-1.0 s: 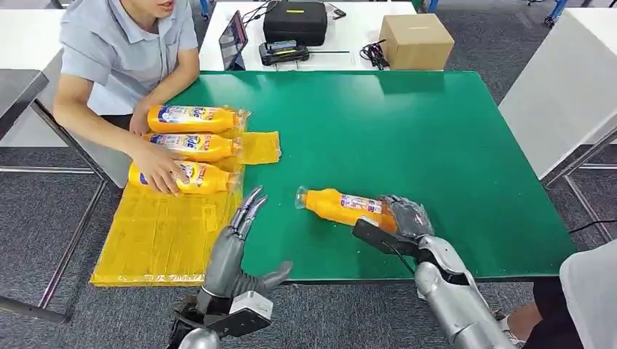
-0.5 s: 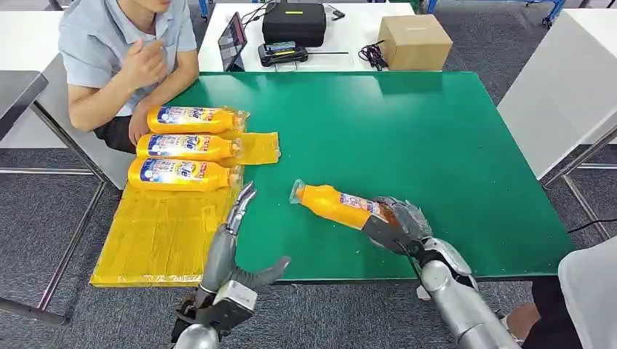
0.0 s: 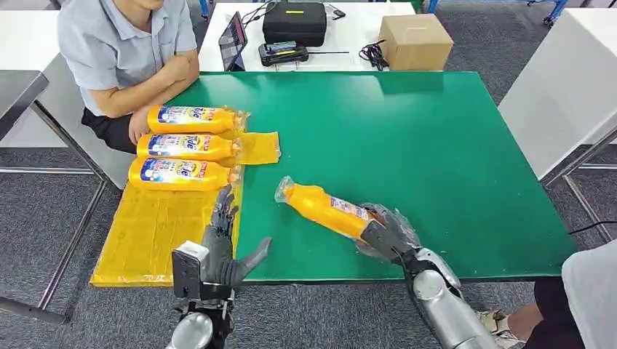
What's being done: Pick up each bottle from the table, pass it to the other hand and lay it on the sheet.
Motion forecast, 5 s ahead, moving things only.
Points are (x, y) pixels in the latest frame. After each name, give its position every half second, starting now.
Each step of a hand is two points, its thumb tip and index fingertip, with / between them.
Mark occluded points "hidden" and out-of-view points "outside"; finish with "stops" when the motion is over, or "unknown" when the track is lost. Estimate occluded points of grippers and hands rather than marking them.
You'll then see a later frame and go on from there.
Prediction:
orange detergent bottle: (332, 211) (316, 207) (297, 200) (278, 208) (272, 212) (270, 209) (262, 207) (260, 205) (262, 204) (254, 199) (233, 193)
left robot hand: (269, 239)/(234, 195) (273, 245)/(248, 207) (279, 253)/(269, 225) (280, 236)/(258, 214) (283, 233)/(254, 210) (286, 232)/(255, 206) (283, 224)/(249, 202) (282, 221)/(246, 200) (284, 220)/(244, 197) (274, 217)/(231, 191) (248, 213)/(217, 175)
right robot hand: (356, 244)/(362, 205) (341, 240)/(346, 201) (326, 233)/(329, 192) (308, 240)/(308, 198) (304, 245)/(303, 201) (302, 243)/(302, 201) (293, 245)/(295, 202) (290, 249)/(291, 201) (289, 261)/(294, 197) (297, 261)/(304, 199) (308, 255)/(314, 197)
human hand (blue-shirted person) on the left: (179, 57)/(191, 62) (169, 51)/(178, 56) (166, 46)/(174, 50) outside outside outside outside outside outside outside outside

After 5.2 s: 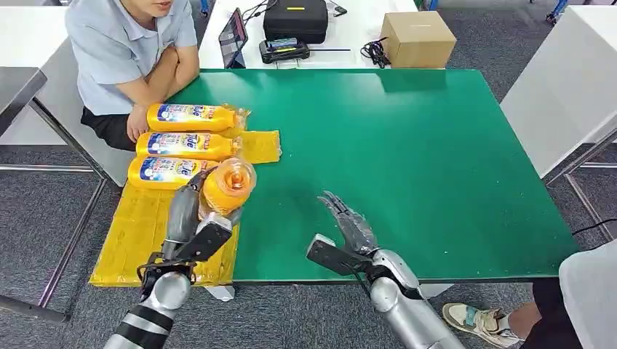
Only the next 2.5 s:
orange detergent bottle: (225, 191) (195, 208) (189, 210) (186, 207) (189, 201) (190, 201)
left robot hand: (238, 211)/(211, 169) (205, 228)/(200, 187) (204, 228)/(198, 188) (202, 227)/(203, 186) (202, 223)/(211, 182) (203, 223)/(212, 181)
right robot hand: (312, 253)/(318, 197) (313, 255)/(316, 199) (308, 252)/(311, 194) (302, 250)/(306, 190) stops
human hand (white-shirted person): outside (584, 187)/(570, 186) (547, 189)/(532, 192) (524, 189)/(507, 193) (548, 181)/(532, 183) (588, 174)/(572, 172)

